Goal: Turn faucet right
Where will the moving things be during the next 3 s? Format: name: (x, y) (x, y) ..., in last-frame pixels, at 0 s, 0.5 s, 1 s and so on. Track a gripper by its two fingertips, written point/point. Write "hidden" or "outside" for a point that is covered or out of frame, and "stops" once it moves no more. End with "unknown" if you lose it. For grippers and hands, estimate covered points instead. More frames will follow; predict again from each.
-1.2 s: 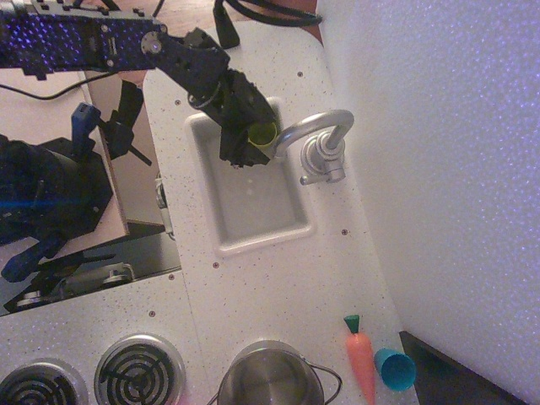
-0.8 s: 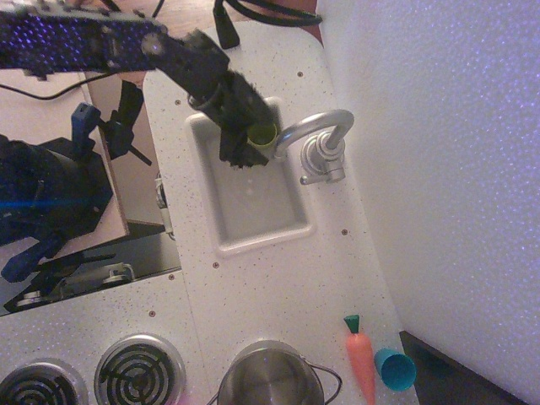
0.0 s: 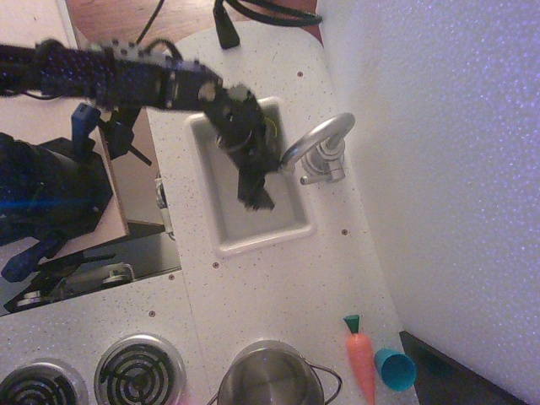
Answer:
silver faucet: (321, 148) (325, 150) (330, 156) stops
black robot gripper: (273, 207)/(283, 168) (283, 226)/(297, 181) (301, 252)/(312, 204) (299, 253)/(300, 210) (297, 254)/(289, 215) (301, 253)/(295, 214) (304, 251)/(301, 212)

